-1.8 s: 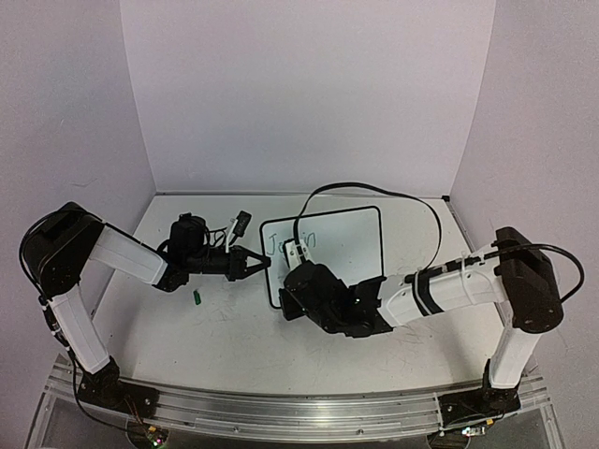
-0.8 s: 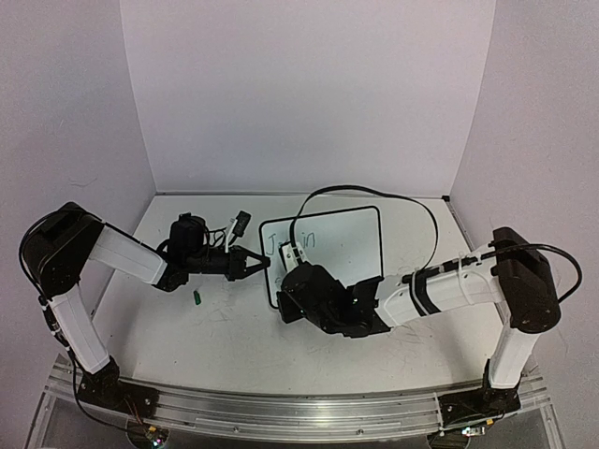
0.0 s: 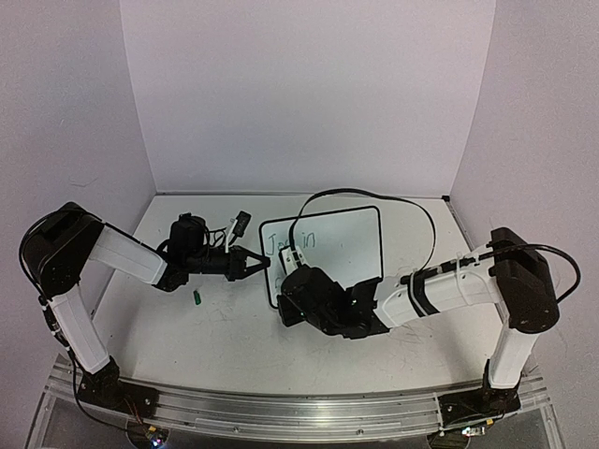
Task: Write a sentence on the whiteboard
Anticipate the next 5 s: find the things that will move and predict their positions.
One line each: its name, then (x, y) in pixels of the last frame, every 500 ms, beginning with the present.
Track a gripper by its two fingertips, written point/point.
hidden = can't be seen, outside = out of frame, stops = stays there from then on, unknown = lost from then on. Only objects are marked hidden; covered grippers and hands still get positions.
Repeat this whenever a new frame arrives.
right gripper: (280, 293)/(284, 288) (282, 293)/(286, 288) (283, 291)/(287, 287) (284, 289)/(287, 284) (284, 285)/(287, 281) (284, 283)/(287, 278) (285, 283)/(289, 278) (287, 285)/(291, 281) (288, 286)/(292, 282) (289, 288)/(293, 284) (292, 290)/(296, 285)

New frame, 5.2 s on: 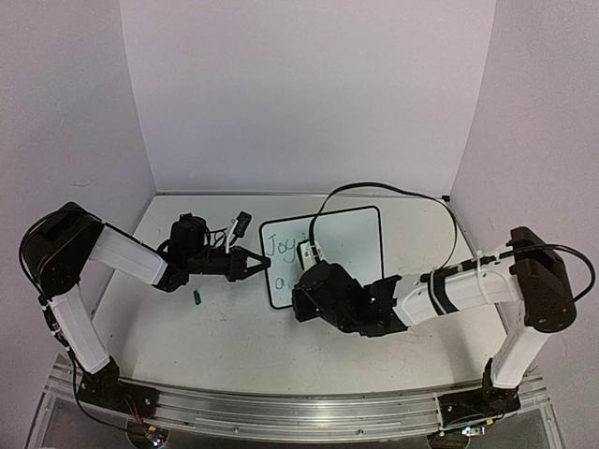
green whiteboard marker: (300, 291) (303, 283) (302, 283) (301, 283) (299, 283) hidden hidden hidden (304, 285) (305, 281) (303, 277)
right gripper: (295, 290)/(299, 285) (297, 280)/(302, 276) (297, 282)/(301, 277) (294, 282)/(299, 277) (293, 282)/(297, 277) (292, 282)/(297, 277) (293, 284)/(297, 280) (295, 291)/(298, 286) (297, 286)/(301, 281) (299, 280)/(303, 275) (297, 276)/(301, 272)

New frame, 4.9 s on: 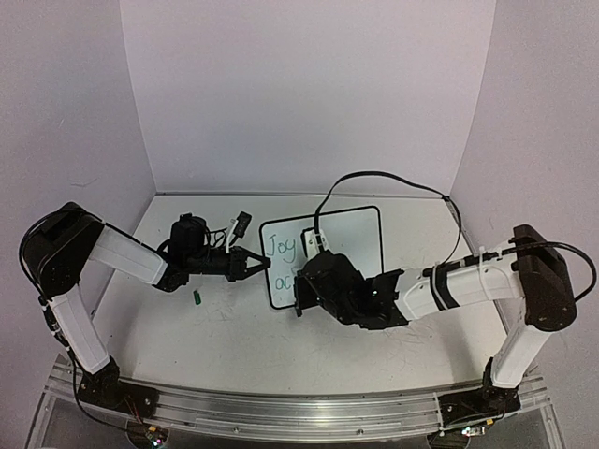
green whiteboard marker: (303, 277) (302, 280) (303, 284) (303, 290) (303, 292) hidden hidden hidden hidden (309, 286) (313, 279)
right gripper: (297, 276)/(301, 271) (296, 279)/(300, 274) (296, 284)/(301, 279) (297, 289)/(301, 284) (297, 291)/(301, 286) (296, 288)/(301, 284) (297, 286)/(301, 282) (298, 284)/(302, 280) (299, 286)/(304, 281) (303, 284)/(307, 280) (305, 276)/(310, 271)

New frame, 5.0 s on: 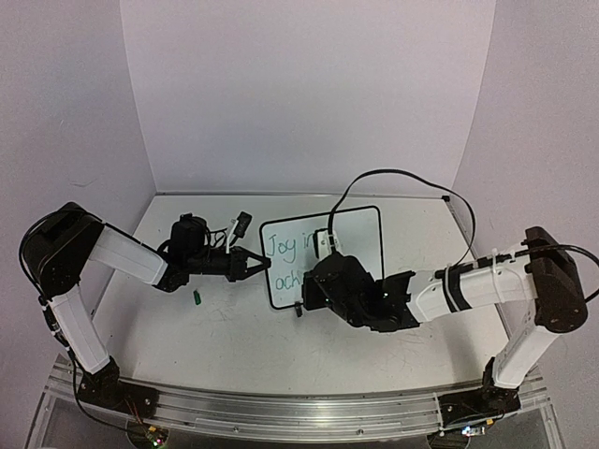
green whiteboard marker: (313, 279) (313, 278) (311, 279) (312, 281) (310, 285) (310, 285) (311, 288) (311, 291) (322, 282) (329, 279) (318, 276)
right gripper: (305, 276)/(310, 271) (306, 276)/(311, 271) (304, 278)/(309, 273) (305, 280)/(310, 275) (303, 283)/(308, 278) (304, 283)/(309, 279) (304, 286)/(309, 281) (304, 289)/(309, 284) (315, 281)/(320, 276) (324, 278)/(328, 273) (312, 275)/(316, 270)

